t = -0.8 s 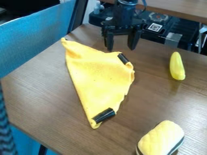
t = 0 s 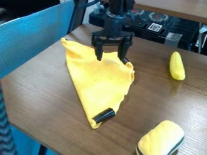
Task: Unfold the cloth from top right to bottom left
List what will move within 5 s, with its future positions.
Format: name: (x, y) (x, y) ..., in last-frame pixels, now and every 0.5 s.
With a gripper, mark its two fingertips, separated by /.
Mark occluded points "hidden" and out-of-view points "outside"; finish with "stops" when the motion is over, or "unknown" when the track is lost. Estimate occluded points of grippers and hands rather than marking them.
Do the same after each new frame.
yellow cloth with black tape: (98, 79) (98, 79) (98, 79) (98, 79) (97, 80) (96, 80) (96, 80) (96, 80) (92, 80) (87, 79) (81, 80)
black robot gripper: (99, 60)/(122, 60) (108, 56)/(129, 56) (111, 55)/(131, 55) (112, 57)/(130, 57) (114, 61)/(127, 61) (117, 63)/(123, 63) (108, 59)/(111, 59) (88, 56)/(91, 56) (67, 61)/(70, 61) (45, 67)/(49, 67) (28, 73)/(32, 73)

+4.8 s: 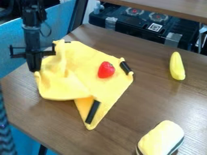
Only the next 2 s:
yellow cloth with black tape: (83, 78) (77, 82) (71, 84) (67, 86) (62, 87)
black robot gripper: (33, 71)/(37, 71) (21, 77)/(25, 77) (10, 79)/(14, 79) (3, 77)/(7, 77) (0, 76)/(4, 76)

